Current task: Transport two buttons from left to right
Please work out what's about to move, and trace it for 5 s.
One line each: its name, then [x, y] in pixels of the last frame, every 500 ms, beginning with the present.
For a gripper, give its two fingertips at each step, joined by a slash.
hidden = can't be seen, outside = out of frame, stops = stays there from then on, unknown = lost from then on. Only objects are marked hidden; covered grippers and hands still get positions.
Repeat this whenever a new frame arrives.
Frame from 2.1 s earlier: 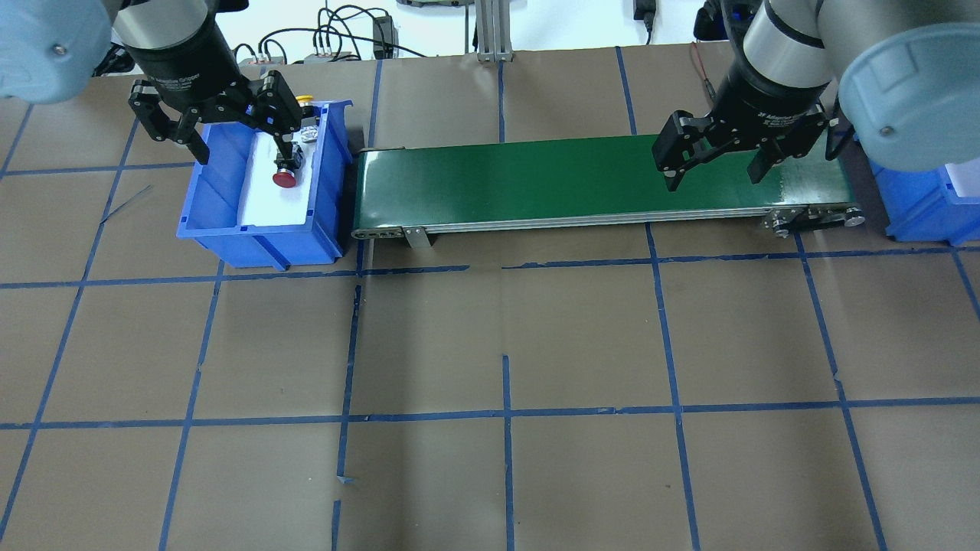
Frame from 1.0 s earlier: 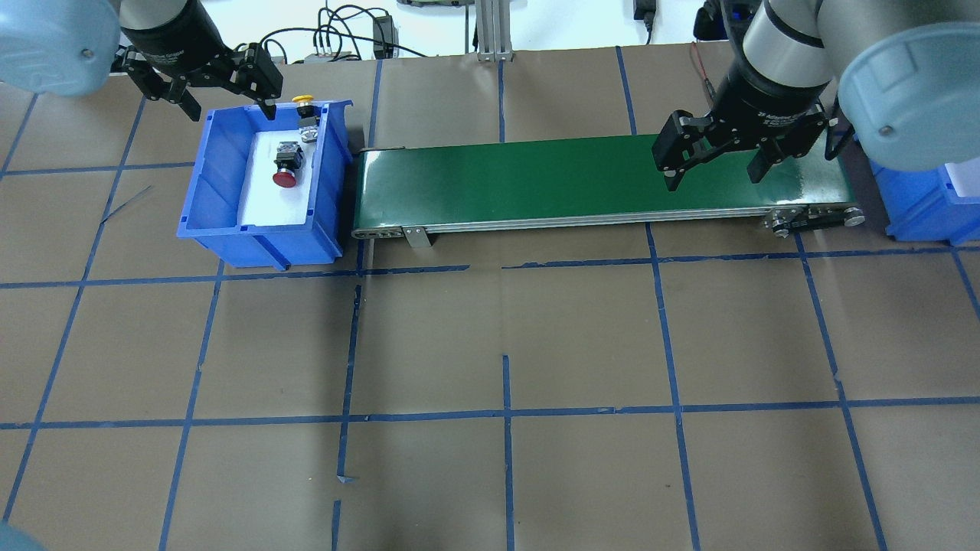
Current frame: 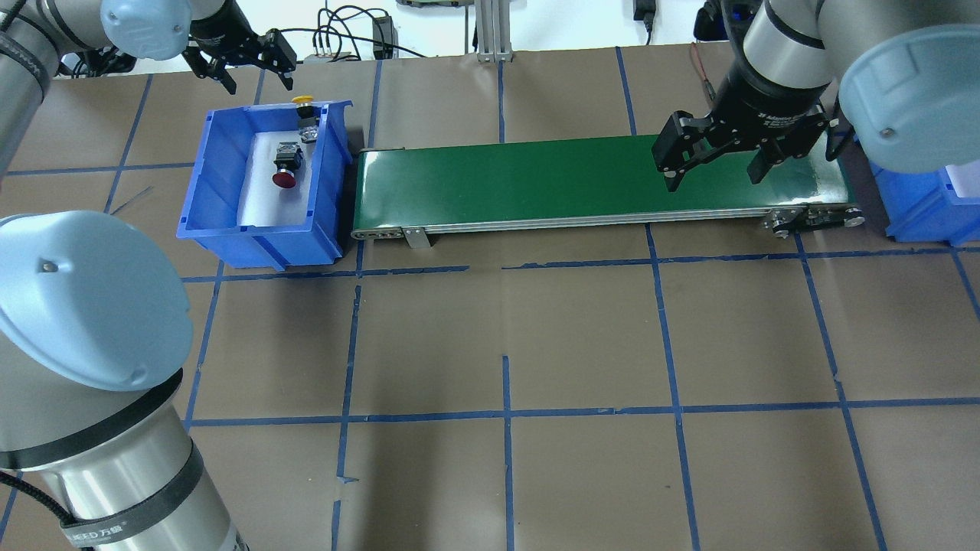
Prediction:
yellow-capped push button: [306, 119] [306, 119] [306, 119] [306, 119] [306, 119] [306, 118] [303, 115] [287, 96] [271, 78] [311, 81] [402, 114]
robot's left gripper: [235, 88]/[287, 84] [248, 92]/[299, 88] [256, 86]/[305, 82] [269, 85]/[317, 81] [277, 91]/[323, 87] [282, 98]/[325, 94] [296, 101]/[317, 100] [281, 82]/[303, 80] [254, 62]/[279, 60] [323, 61]/[349, 57] [391, 105]/[416, 100]

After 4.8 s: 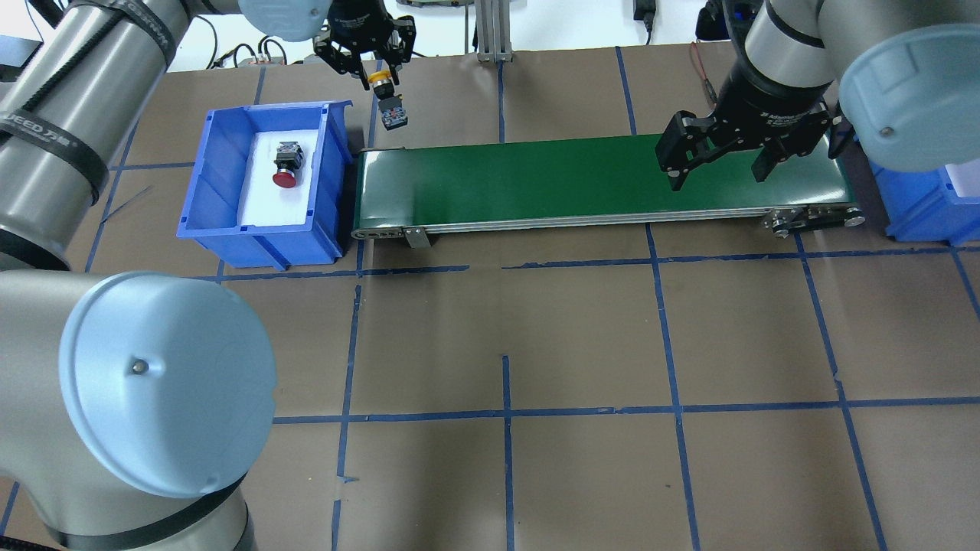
yellow-capped push button: [387, 96] [423, 139] [429, 153] [431, 162] [434, 162] [441, 162] [448, 161] [455, 161] [462, 160] [468, 159] [475, 159]
robot's left gripper: [366, 81]/[391, 76] [410, 129]/[434, 124] [413, 138]/[436, 133] [409, 146]/[438, 140] [366, 125]/[419, 112] [257, 94]/[312, 89] [245, 99]/[293, 98] [258, 115]/[300, 113] [268, 137]/[308, 135] [274, 152]/[313, 150] [280, 155]/[310, 153]

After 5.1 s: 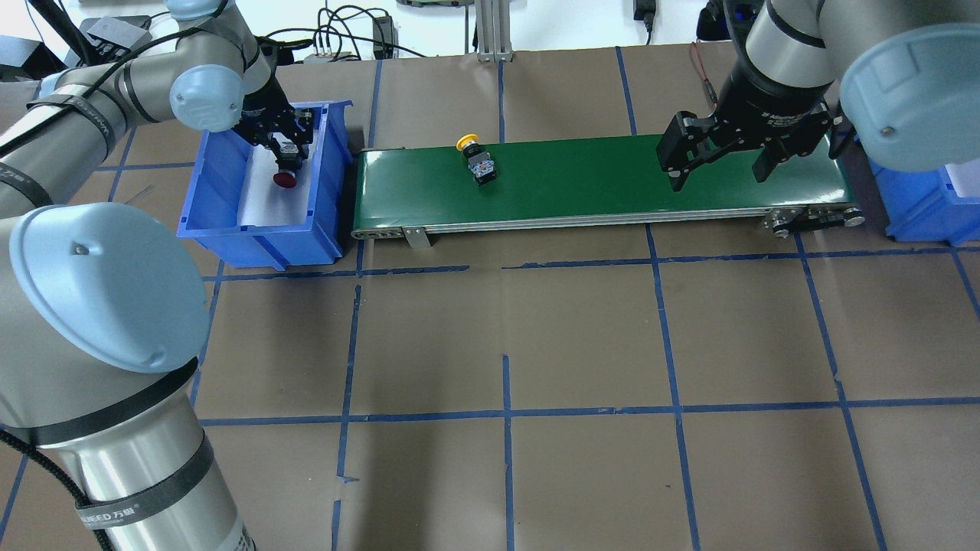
yellow-capped push button: [476, 159] [484, 159] [492, 158] [499, 158] [507, 158] [514, 158] [522, 157] [528, 156] [535, 156] [543, 156] [550, 155]
red-capped push button: [286, 164] [267, 137] [251, 110] [249, 93] [314, 117] [378, 141] [390, 155] [413, 171] [440, 181] [454, 183] [463, 183]
robot's left gripper: [283, 154]/[307, 153] [268, 129]/[290, 128] [230, 93]/[256, 93] [244, 75]/[273, 75] [311, 90]/[338, 89] [371, 126]/[395, 126] [385, 146]/[409, 145] [381, 149]/[412, 149] [342, 124]/[398, 122] [267, 99]/[330, 96] [227, 105]/[295, 100]
robot's right gripper: [677, 185]/[753, 177] [677, 185]/[753, 177] [677, 185]/[753, 177] [677, 185]/[754, 177] [677, 185]/[753, 177] [677, 185]/[754, 177] [677, 185]/[754, 177] [665, 175]/[738, 169] [621, 179]/[686, 170] [588, 173]/[648, 162] [562, 163]/[616, 150]

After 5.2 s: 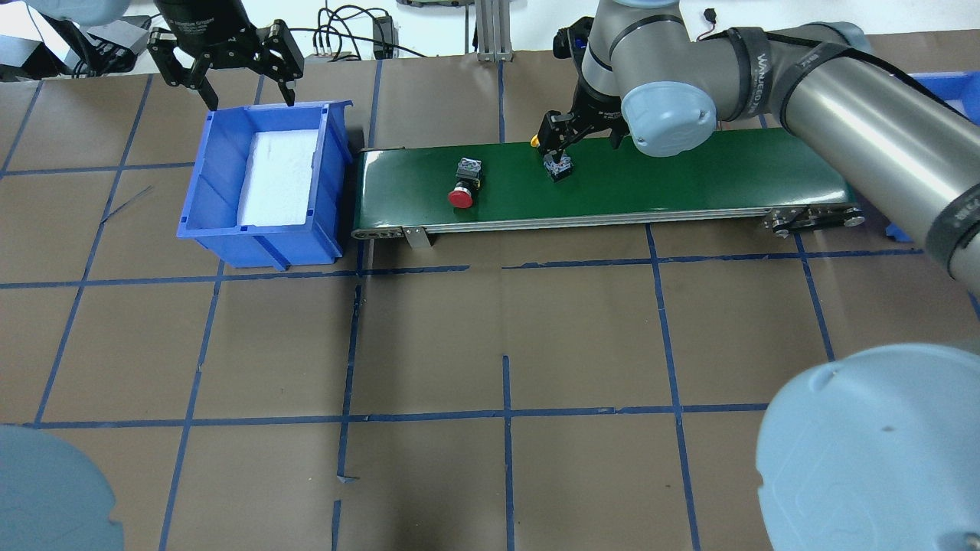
yellow-capped push button: [553, 155] [561, 155] [565, 155] [572, 155] [578, 154] [619, 134] [734, 125] [854, 115] [964, 108] [970, 126] [963, 141]
red-capped push button: [465, 182] [472, 182] [478, 182] [485, 182] [492, 181] [502, 181] [508, 181] [515, 181] [522, 181] [531, 180] [537, 179]
robot's left gripper: [220, 107]/[290, 102] [217, 106]/[288, 101] [219, 107]/[289, 102] [202, 111]/[272, 104] [182, 111]/[253, 102] [183, 109]/[254, 101] [181, 108]/[253, 100] [180, 109]/[253, 101] [180, 109]/[253, 101] [183, 109]/[255, 100] [171, 102]/[245, 93]
robot's right gripper: [558, 159]/[612, 146] [554, 157]/[605, 145] [552, 157]/[602, 145] [552, 157]/[598, 146] [565, 158]/[586, 152] [598, 142]/[619, 135] [732, 118]/[754, 110] [889, 117]/[911, 108] outside [973, 130]/outside [962, 146]/outside

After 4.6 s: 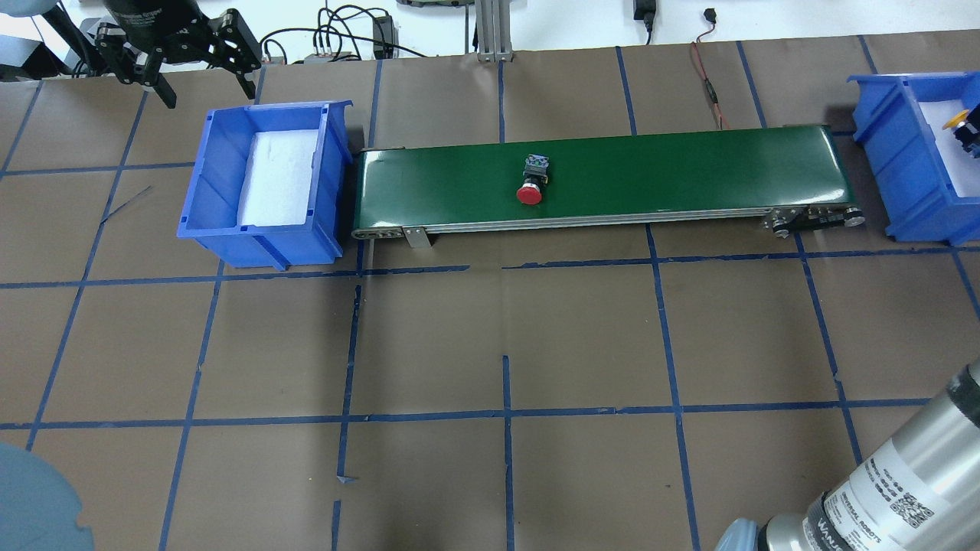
yellow-capped push button: [966, 133] [962, 144] [961, 153] [958, 160] stops
red-capped push button: [533, 179] [538, 179] [548, 178] [556, 178] [563, 178] [571, 178] [578, 177] [586, 176] [595, 176] [602, 175] [611, 175]
robot's right gripper: [968, 136]/outside [961, 149]/[978, 142] [958, 157]/[977, 151] [955, 161]/[973, 155] [953, 163]/[974, 155] [956, 159]/outside outside [883, 72]/[911, 59] [768, 92]/[803, 86] [688, 117]/[733, 121] [653, 126]/[699, 134]

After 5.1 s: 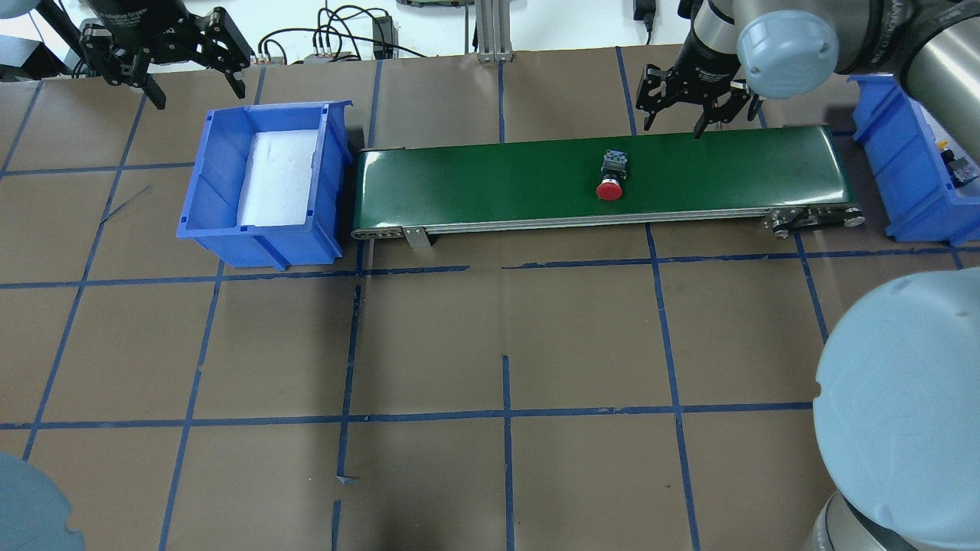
red-capped push button: [612, 175] [621, 175] [629, 174] [634, 173] [657, 167] [761, 135] [847, 120] [968, 106] hidden [975, 109] [966, 111]
robot's left gripper: [168, 104]/[241, 94] [168, 105]/[241, 95] [173, 107]/[245, 97] [190, 119]/[260, 110] [192, 124]/[261, 115] [193, 123]/[261, 116] [192, 123]/[260, 116] [197, 126]/[264, 118] [198, 127]/[265, 119] [199, 128]/[266, 121] [207, 127]/[275, 122]
robot's right gripper: [649, 127]/[695, 134] [630, 131]/[674, 138] [617, 144]/[659, 149] [621, 156]/[658, 159] [643, 153]/[666, 154] [731, 118]/[755, 116] [874, 99]/[899, 93] [972, 86]/outside [971, 85]/outside [954, 91]/[973, 81] [941, 99]/[959, 89]

